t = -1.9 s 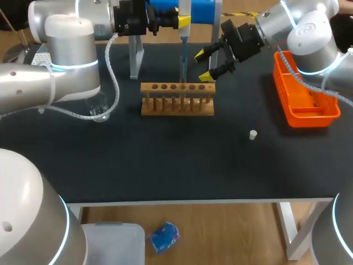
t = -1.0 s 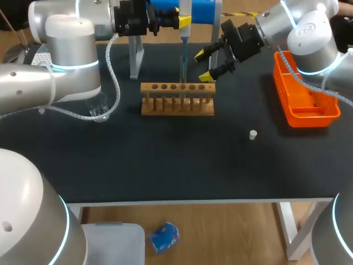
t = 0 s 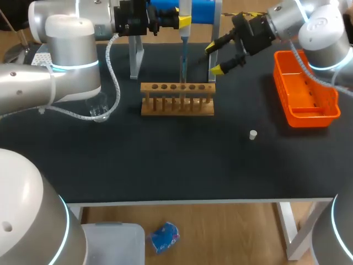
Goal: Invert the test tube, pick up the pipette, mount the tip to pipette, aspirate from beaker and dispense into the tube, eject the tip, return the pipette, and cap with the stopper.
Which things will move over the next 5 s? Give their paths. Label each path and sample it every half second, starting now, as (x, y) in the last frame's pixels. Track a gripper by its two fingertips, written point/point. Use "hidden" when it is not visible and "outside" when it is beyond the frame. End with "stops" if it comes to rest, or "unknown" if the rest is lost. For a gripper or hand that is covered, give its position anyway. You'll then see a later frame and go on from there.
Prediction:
robot's right gripper: (208, 72)/(205, 54) (222, 45)/(218, 26) (226, 32)/(221, 13) (224, 18)/outside outside outside outside outside outside outside outside

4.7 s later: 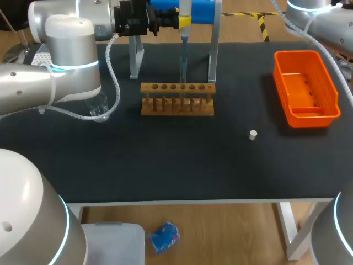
robot's right gripper: outside outside outside outside outside outside outside outside (225, 3)/outside (227, 40)/(220, 21) (226, 43)/(220, 23)

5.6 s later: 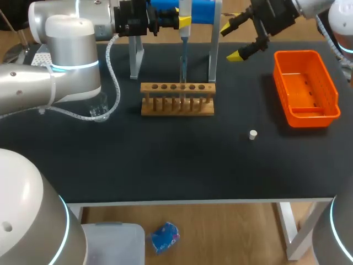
white and blue pipette: (185, 27) (185, 27) (185, 27) (185, 24) (186, 19) (186, 15) (186, 12) (186, 9) (187, 6) (189, 2) (196, 0)
robot's left gripper: (189, 14)/(191, 18) (189, 14)/(191, 18) (189, 14)/(191, 18) (190, 11)/(192, 15) (191, 6)/(192, 10) (191, 0)/(192, 5) outside/(192, 2) outside outside outside outside
robot's right gripper: (226, 59)/(219, 37) (223, 75)/(218, 53) (218, 80)/(214, 59) (219, 80)/(214, 59) (219, 80)/(214, 59) (219, 80)/(214, 59) (219, 80)/(214, 59) (219, 80)/(214, 59) (219, 80)/(214, 59) (219, 80)/(214, 59) (219, 77)/(215, 56)

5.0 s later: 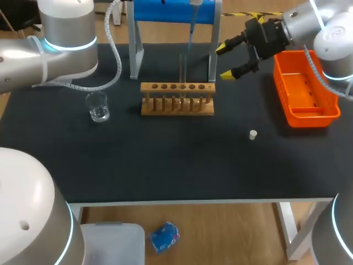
white and blue pipette: (196, 0) (200, 10) (204, 20) (206, 32) (204, 49) (205, 57) (207, 63) (209, 68) stops
robot's left gripper: outside outside/(214, 3) (214, 9)/(215, 16) (213, 14)/(214, 20) (210, 36)/(212, 42) (211, 42)/(213, 49) (211, 53)/(213, 59) (214, 56)/(217, 62) stops
robot's right gripper: (219, 77)/(215, 56) (230, 75)/(224, 51) (237, 87)/(233, 61) (237, 86)/(232, 61) (238, 86)/(231, 63) (238, 86)/(231, 64) (226, 82)/(220, 61) (217, 85)/(211, 64) (208, 85)/(201, 64) (205, 82)/(199, 63) (202, 76)/(198, 66)

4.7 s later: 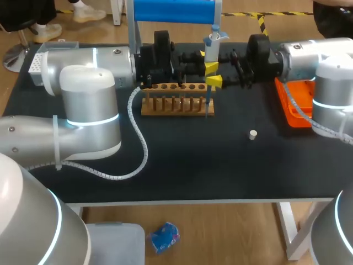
white and blue pipette: (211, 68) (211, 68) (210, 68) (219, 67) (255, 62) (291, 52) (328, 43) (334, 46) (338, 49) stops
robot's left gripper: (216, 58)/(218, 63) (215, 58)/(218, 63) (216, 55)/(219, 63) (205, 43)/(215, 64) stops
robot's right gripper: (204, 80)/(198, 64) (201, 75)/(198, 68) (201, 75)/(198, 69) (210, 72)/(208, 66) (245, 66)/(244, 60) (284, 49)/(282, 43) (314, 44)/(314, 38) (325, 47)/(325, 42) (329, 49)/(328, 43) stops

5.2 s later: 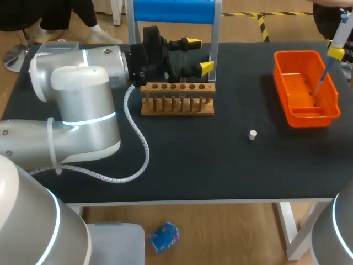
robot's left gripper: (202, 44)/(213, 62) (200, 37)/(212, 56) (229, 12)/(243, 34) outside/(290, 17) outside/(297, 17) outside/(322, 14) outside/(327, 9) outside outside outside (349, 6)/(349, 6)

